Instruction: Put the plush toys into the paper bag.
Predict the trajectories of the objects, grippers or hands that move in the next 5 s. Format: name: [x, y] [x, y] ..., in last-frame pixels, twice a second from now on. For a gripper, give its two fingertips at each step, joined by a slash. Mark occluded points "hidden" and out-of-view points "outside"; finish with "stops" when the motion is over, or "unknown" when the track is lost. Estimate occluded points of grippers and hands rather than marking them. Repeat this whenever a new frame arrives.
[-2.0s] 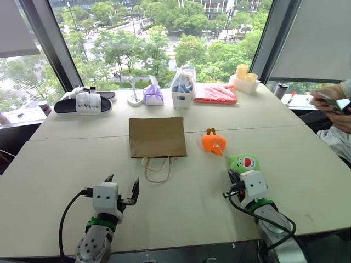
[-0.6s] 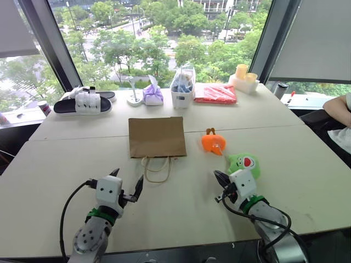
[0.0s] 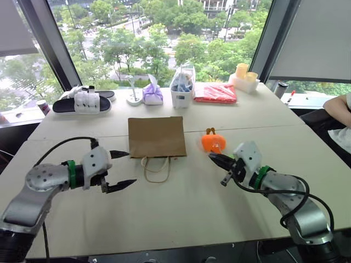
brown paper bag: [157, 138] [156, 137] [160, 139] [163, 143] [162, 145] [160, 148] [160, 148] [162, 148] [164, 148] [158, 145] [152, 142]
left gripper: [130, 154]/[137, 180] [154, 154]/[156, 169] [168, 138]/[169, 145] [179, 128]/[180, 131] [180, 129]/[181, 131] [181, 130]/[182, 132] [179, 133]/[179, 134] [178, 132]/[179, 133] [177, 130]/[178, 132] [178, 126]/[179, 127] [179, 121]/[180, 122]
right gripper: [208, 156]/[210, 153] [218, 148]/[219, 146] [199, 155]/[201, 153] [182, 157]/[184, 154] [177, 156]/[178, 154] [172, 155]/[173, 153] [189, 155]/[193, 151] [212, 160]/[220, 153] [232, 163]/[240, 156] [196, 157]/[202, 150] [159, 151]/[165, 145]

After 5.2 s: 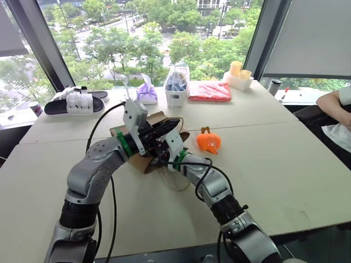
brown paper bag: [149, 140] [155, 149] stops
orange plush toy: [208, 141] [208, 141] [208, 141] [208, 141] [206, 140] [206, 140] [206, 140] [206, 140] [206, 140] [207, 137] [206, 131]
right gripper: [145, 148]/[150, 143] [153, 160]/[164, 143] [179, 154]/[192, 139] [200, 149]/[214, 138] [196, 148]/[211, 138] [196, 148]/[211, 138] [196, 148]/[211, 138] [196, 148]/[211, 138] [196, 148]/[211, 138] [199, 145]/[210, 136] [204, 137]/[209, 132]

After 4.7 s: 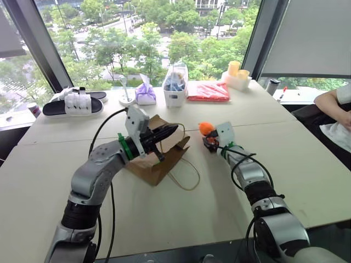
brown paper bag: [157, 151] [157, 151] [157, 151] [156, 150] [156, 150] [153, 144] [145, 148] [145, 150] [145, 150] [152, 146] [164, 139]
green plush toy: hidden hidden hidden hidden [154, 157] [150, 151] [151, 155] [150, 156] [150, 156] [159, 151] [171, 141]
orange plush toy: [208, 131] [205, 130] [201, 133] [194, 141] [186, 149] [168, 141] [165, 138] [163, 139] [163, 139] [172, 137] [183, 128]
left gripper: [178, 125]/[179, 127] [178, 125]/[179, 127] [177, 123]/[179, 125] [177, 120]/[178, 121] [176, 116]/[177, 117] [178, 115]/[179, 117] [175, 114]/[177, 116] [174, 115]/[175, 117] [174, 116]/[175, 118] [174, 117]/[175, 118] [173, 113]/[174, 115]
right gripper: [203, 138]/[210, 132] [204, 137]/[209, 132] [203, 140]/[206, 136] [198, 148]/[201, 144] [193, 157]/[196, 152] [172, 148]/[175, 143] [160, 145]/[168, 137] [176, 148]/[192, 134] [180, 158]/[192, 148] [190, 147]/[195, 142] [203, 130]/[204, 128]

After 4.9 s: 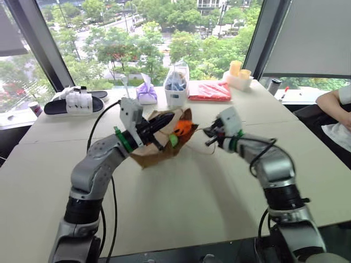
brown paper bag: [162, 138] [171, 141] [180, 144] [181, 145] [177, 143] [175, 143] [176, 143] [177, 142] [180, 140] [189, 137] [194, 140]
green plush toy: [171, 141] hidden hidden [182, 147] [180, 146] [179, 146] hidden hidden hidden hidden hidden
orange plush toy: [183, 128] [184, 128] [185, 128] [185, 129] [181, 129] [179, 129] [178, 129] [177, 128] [180, 126] [191, 125] [198, 131]
left gripper: [174, 113]/[175, 115] [169, 114]/[170, 115] [165, 115]/[166, 116] [152, 116]/[162, 122] [137, 128]/[152, 133] [141, 145]/[152, 151] [154, 152]/[167, 161] [166, 150]/[183, 163] [174, 148]/[178, 152] [176, 143]/[178, 144] [172, 141]/[174, 147]
right gripper: [202, 130]/[203, 129] [204, 126]/[206, 125] [206, 122]/[208, 121] [205, 113]/[217, 106] [230, 100]/[250, 97] [227, 123]/[246, 121] [202, 143]/[214, 140] [184, 146]/[185, 145] [184, 147]/[185, 146] [203, 146]/[204, 144] [216, 150]/[218, 148]

